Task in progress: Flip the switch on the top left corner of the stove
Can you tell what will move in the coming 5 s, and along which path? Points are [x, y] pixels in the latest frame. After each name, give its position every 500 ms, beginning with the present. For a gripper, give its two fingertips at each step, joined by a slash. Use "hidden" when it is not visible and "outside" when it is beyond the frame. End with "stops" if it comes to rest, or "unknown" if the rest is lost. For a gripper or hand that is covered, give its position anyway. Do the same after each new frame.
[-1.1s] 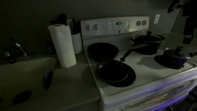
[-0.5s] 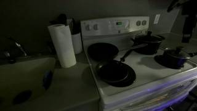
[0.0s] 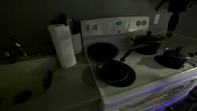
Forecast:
gripper: [170, 32]/[168, 37] [144, 29]/[144, 34] [127, 24]/[127, 29] [122, 25]/[120, 30] [109, 28]/[106, 33] [100, 23]/[96, 27] [91, 20]/[89, 22] [89, 23]/[88, 24] [86, 25]/[86, 25] stops

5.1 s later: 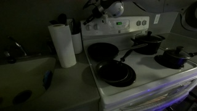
gripper: [85, 24]/[85, 24] [84, 24]/[84, 24] [85, 22]/[85, 22] [85, 21]/[85, 21] [88, 19]/[88, 19] [92, 19]/[92, 19] [95, 21]/[95, 21] [99, 26]/[99, 26] [102, 30]/[102, 30] [104, 31]/[103, 32] [105, 32]/[102, 32]

